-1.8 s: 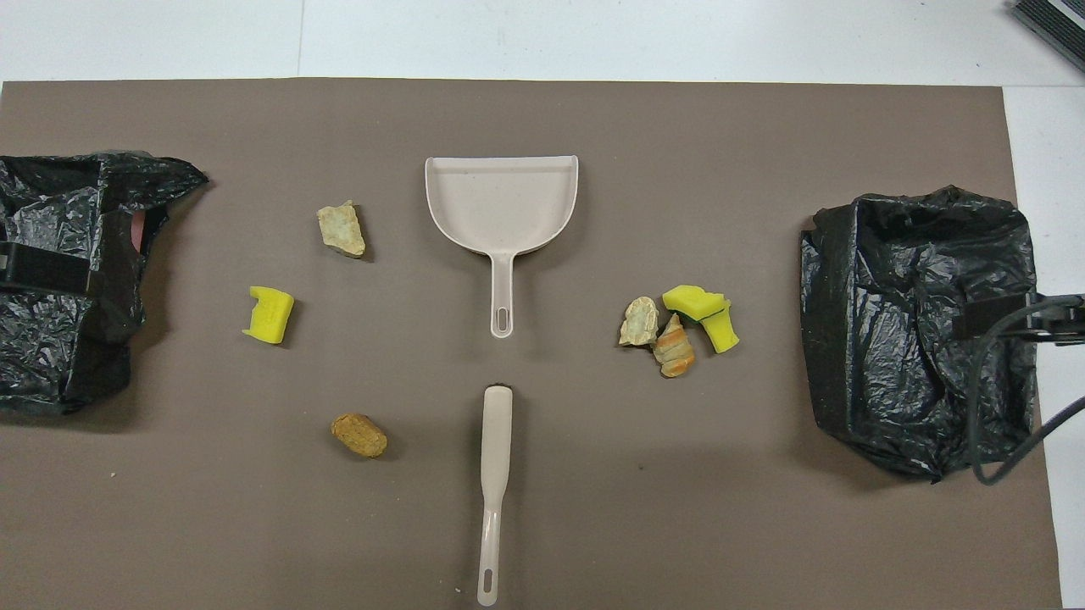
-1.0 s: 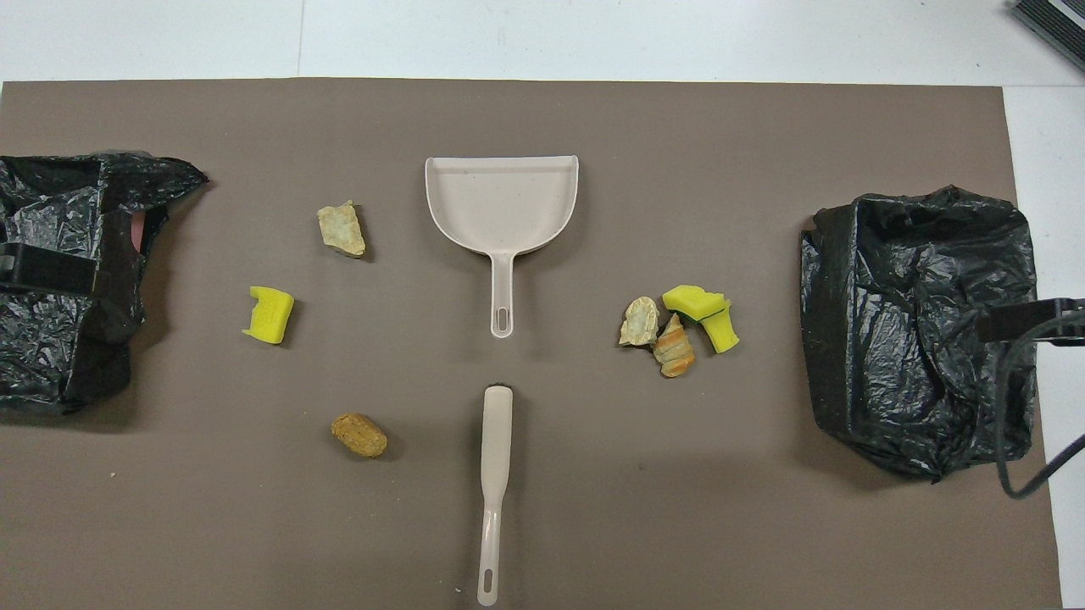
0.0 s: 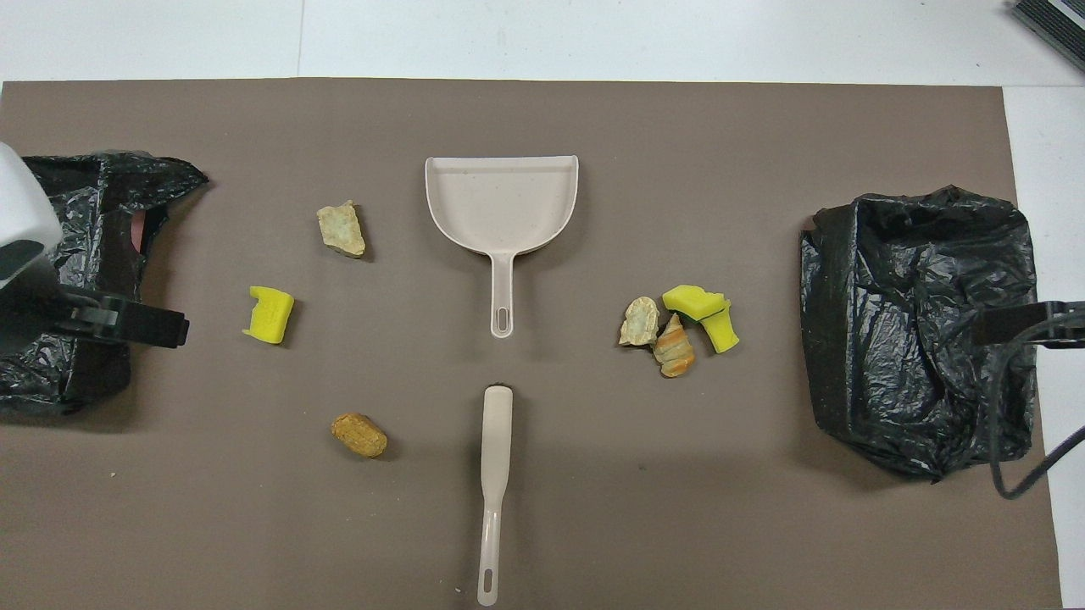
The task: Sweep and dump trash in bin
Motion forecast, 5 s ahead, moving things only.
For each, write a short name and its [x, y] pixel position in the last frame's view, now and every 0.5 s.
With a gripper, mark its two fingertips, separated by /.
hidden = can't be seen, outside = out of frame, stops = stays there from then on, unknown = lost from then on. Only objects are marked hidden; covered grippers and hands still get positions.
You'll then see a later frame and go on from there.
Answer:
beige hand brush: [493, 495] [493, 495] [493, 495] [493, 495] [493, 495] [493, 495] [502, 493] [357, 428] [221, 352] [204, 333] [248, 340]
yellow sponge piece: [268, 313] [268, 313] [268, 313] [268, 313] [268, 313] [268, 313] [268, 313] [268, 313] [268, 313] [268, 313] [295, 326]
robot's left gripper: [248, 375]/[152, 357] [387, 443]/[301, 427] [459, 488]/[382, 473] [517, 542]/[450, 527] [521, 557]/[465, 543] [506, 552]/[481, 547] [478, 526]/[459, 523] [331, 468]/[309, 470] [208, 389]/[187, 392] [227, 392]/[207, 391] [276, 413]/[257, 408]
robot's right gripper: [1071, 338]/[975, 336] [1065, 341]/[970, 339] [1059, 345]/[965, 343] [1057, 346]/[963, 344] [1053, 348]/[960, 346] [1047, 350]/[955, 348] [1029, 347]/[937, 349] [900, 327]/[812, 330] [676, 318]/[601, 311] [569, 299]/[503, 287] [545, 296]/[482, 292]

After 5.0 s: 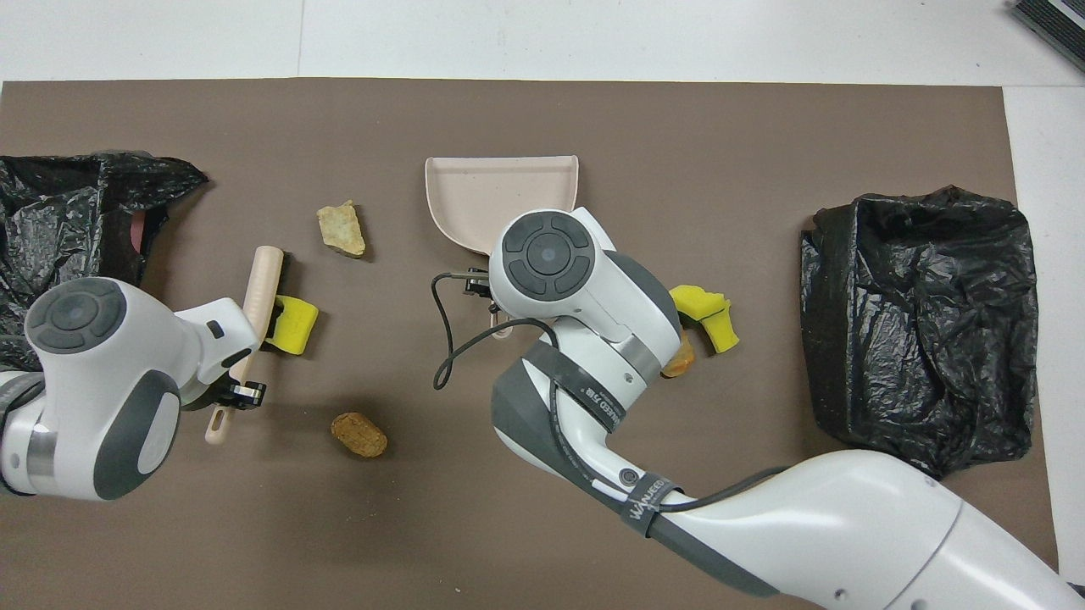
beige dustpan: [502, 237] [502, 237] [502, 240] [494, 278] [488, 328] [488, 370] [488, 383] [488, 385] [488, 385] [488, 385] [490, 394]
beige hand brush: [246, 344] [268, 299] [255, 222] [267, 224] [276, 265] [254, 321] [233, 341] [288, 367] [357, 399] [358, 427] [332, 468]
pale bread chunk: [341, 229] [341, 229] [341, 229] [344, 232] [358, 269] [378, 320] [382, 318] [395, 320] [424, 333] [447, 347] [457, 362]
yellow sponge piece: [292, 324] [337, 347] [337, 347] [337, 347] [337, 349] [337, 352] [337, 352] [360, 363] [401, 383] [429, 400] [443, 417]
robot's left gripper: [276, 414]/[257, 409] [240, 340]/[222, 331] [218, 240]/[203, 228] [230, 244]/[217, 231] [215, 314]/[206, 299] [212, 371]/[201, 356] [204, 402]/[184, 397] [278, 414]/[260, 411] [391, 474]/[372, 472] [353, 508]/[331, 509] [334, 548]/[312, 558]
robot's right gripper: [545, 296]/[482, 291] [523, 303]/[494, 302] [510, 307]/[487, 308] [550, 327]/[532, 342] [575, 348]/[567, 370] [571, 374]/[567, 396] [573, 378]/[571, 401] [574, 380]/[572, 402] stops

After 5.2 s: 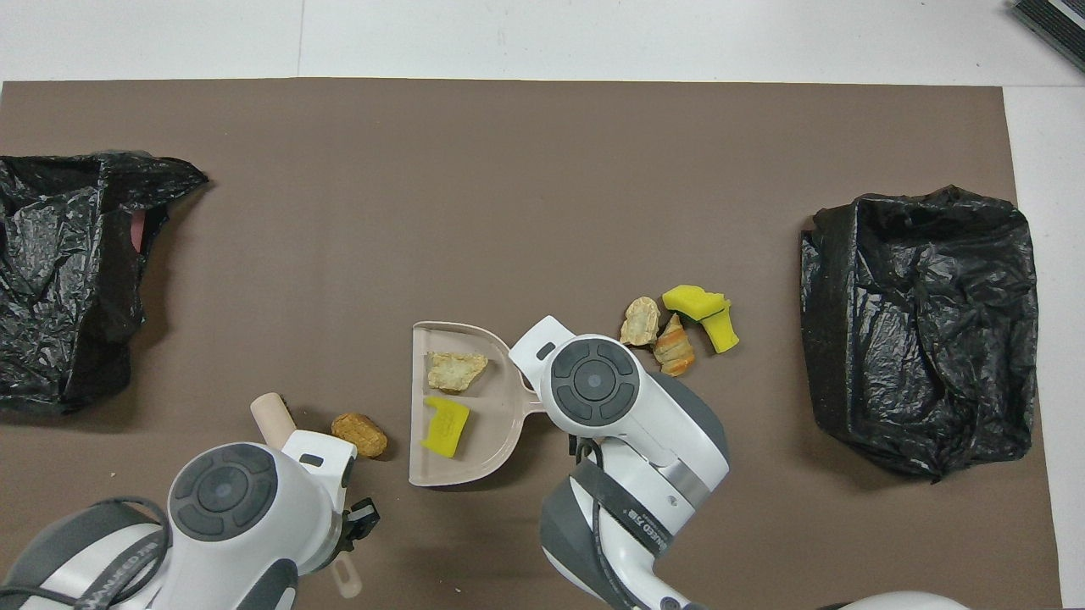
beige dustpan: [492, 403] [492, 403] [492, 403] [514, 384] [566, 336] [733, 296] [928, 301] [1004, 327] [995, 348] [1006, 352] [1048, 352]
beige hand brush: [307, 495] [410, 476] [425, 484] [383, 482] [423, 493] [469, 526] [490, 547] stops
pale bread chunk: [456, 369] [458, 368] [463, 361] [486, 343] [542, 294] [704, 251] [893, 255] [958, 282] [931, 309] [897, 332] [898, 315]
yellow sponge piece: [444, 425] [468, 425] [491, 420] [512, 404] [569, 362] [730, 330] [927, 334] [1000, 347] [972, 362] [960, 367] [955, 371]
brown bread roll: [359, 435] [427, 410] [456, 398] [478, 379] [532, 335] [691, 296] [881, 301] [945, 325] [908, 353] [896, 391] [892, 393]
robot's left gripper: [358, 539]/[340, 550] [444, 524]/[426, 532] [449, 537]/[430, 543] [398, 538]/[376, 544] [440, 549]/[419, 551] [478, 575]/[458, 577] [506, 606]/[487, 607] [517, 602]/[478, 606] [524, 522]/[457, 522] [396, 362]/[323, 357] [193, 294]/[97, 284]
robot's right gripper: [576, 389]/[576, 411] [576, 389]/[576, 411] [577, 389]/[577, 411] [599, 377]/[597, 399] [661, 339]/[658, 362] [841, 316]/[837, 341] [1065, 316]/[1062, 342] outside outside outside outside

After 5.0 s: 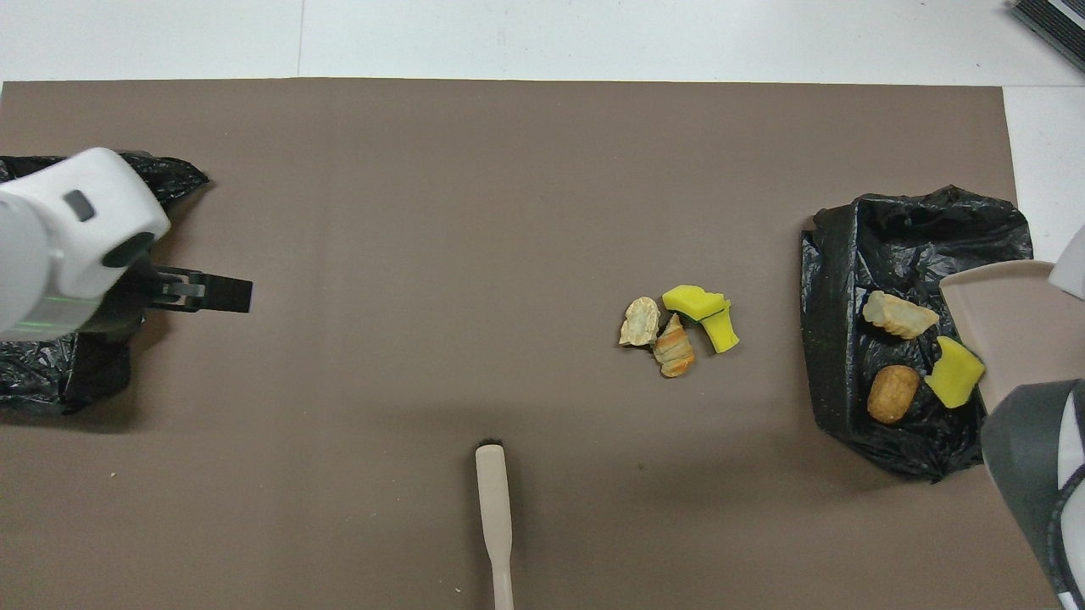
beige dustpan: [1051, 352] [1046, 353] [904, 337] [655, 306] [514, 275] [477, 260] stops
robot's left gripper: [179, 295]/[81, 284] [82, 299]/outside [72, 293]/outside [59, 293]/outside [59, 294]/outside [59, 294]/outside [59, 298]/outside [71, 301]/outside [232, 264]/[136, 261] [411, 303]/[338, 299] [494, 312]/[430, 312]
robot's right gripper: outside outside [993, 381]/[973, 407] [729, 402]/[701, 412] [527, 345]/[501, 344] [485, 323]/[463, 322] [488, 322]/[454, 321] [504, 405]/[430, 408] [526, 555]/[452, 571] [553, 593]/outside [536, 594]/outside

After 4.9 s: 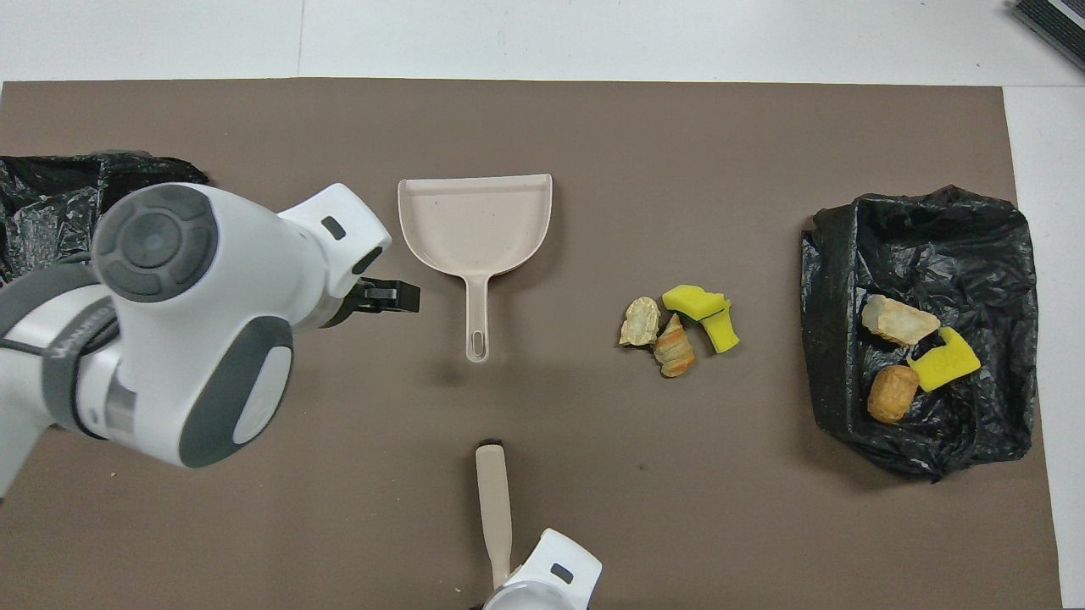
beige dustpan: [475, 259] [475, 259] [475, 259] [482, 259] [489, 244] [492, 291] [518, 326] [526, 331] [548, 348] [531, 358] [501, 357]
beige hand brush: [497, 549] [497, 549] [498, 549] [496, 549] [554, 502] [666, 404] [773, 319] [765, 325] [720, 354] [658, 372] [608, 407]
pale pastry piece: [639, 322] [639, 322] [639, 322] [639, 322] [639, 322] [639, 322] [639, 322] [639, 322] [633, 322] [565, 321] [505, 312]
striped croissant piece: [673, 347] [673, 347] [673, 347] [673, 347] [673, 347] [673, 347] [673, 347] [673, 348] [665, 351] [578, 376] [503, 384]
yellow sponge wedge: [693, 302] [693, 302] [693, 302] [693, 302] [693, 302] [693, 302] [693, 302] [692, 302] [669, 304] [603, 312] [542, 309]
small yellow sponge piece: [721, 329] [721, 329] [721, 329] [721, 329] [721, 329] [721, 329] [721, 329] [719, 329] [694, 336] [614, 356] [544, 363]
robot's left gripper: [479, 309]/[414, 308] [500, 315]/[446, 314] [489, 316]/[458, 316] [481, 317]/[460, 315] [420, 314]/[403, 300] [406, 329]/[400, 308] [439, 359]/[434, 338] [461, 379]/[455, 358] [464, 392]/[459, 371] [452, 387]/[450, 366] [421, 366]/[421, 344]
robot's right gripper: [541, 591]/[474, 608] [534, 590]/outside [527, 598]/outside [521, 599]/[503, 606] [570, 554]/[550, 560] [690, 453]/[670, 458] [798, 360]/[778, 366] [768, 380]/[750, 384] [661, 417]/[644, 421] [620, 425]/[602, 429] [655, 456]/[635, 460]

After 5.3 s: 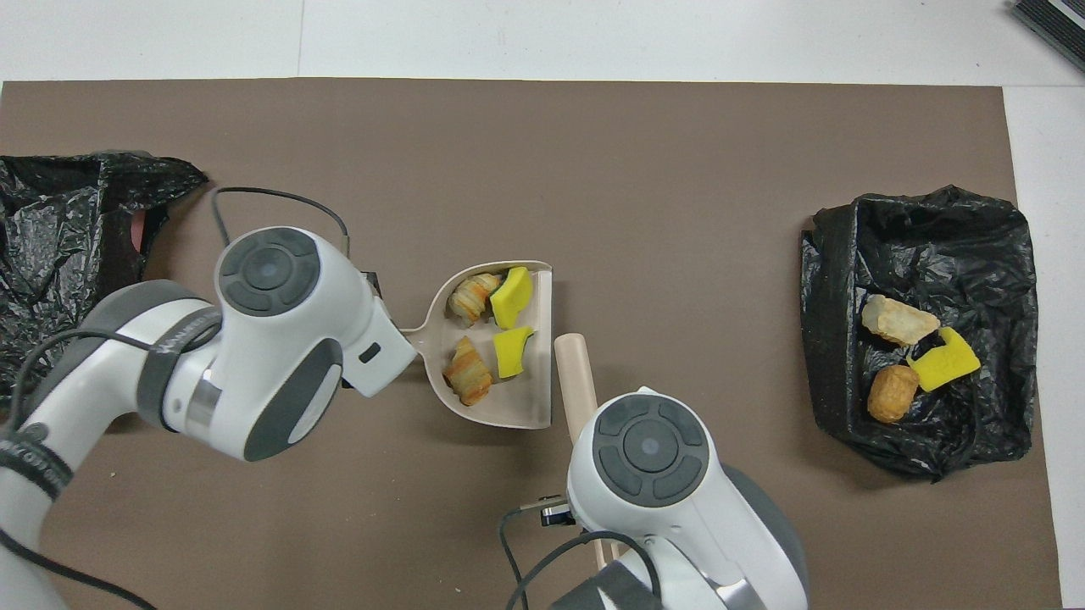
beige dustpan: [466, 344] [384, 331] [188, 324] [21, 312] hidden hidden hidden hidden [159, 219] [272, 216] [404, 213]
beige hand brush: [590, 449] [548, 469] [528, 482] stops
pale pastry piece: [475, 297] [401, 285] [187, 284] hidden hidden [2, 281] [3, 273] [3, 255] [28, 232] [36, 219] [30, 213]
striped croissant piece: [468, 371] [387, 359] [191, 362] hidden hidden hidden hidden hidden hidden hidden hidden
yellow sponge wedge: [510, 297] [438, 285] [223, 278] hidden hidden [12, 303] [9, 301] [9, 295] [8, 290] [8, 283] [8, 276]
small yellow sponge piece: [512, 352] [434, 342] [229, 340] hidden hidden [2, 352] [2, 356] [2, 359] [2, 359] hidden hidden
robot's left gripper: [375, 348]/[377, 326] [219, 333]/[221, 308] outside outside outside outside outside outside outside [224, 288]/[202, 276] [427, 266]/[405, 266]
robot's right gripper: [610, 507]/[589, 510] [526, 532]/[505, 532] [523, 535]/[504, 535] [540, 524]/[493, 527] [641, 379]/[574, 382] [789, 288]/[719, 297] [933, 289]/[851, 291] [1009, 315]/[919, 319] [1013, 301]/[923, 304] stops

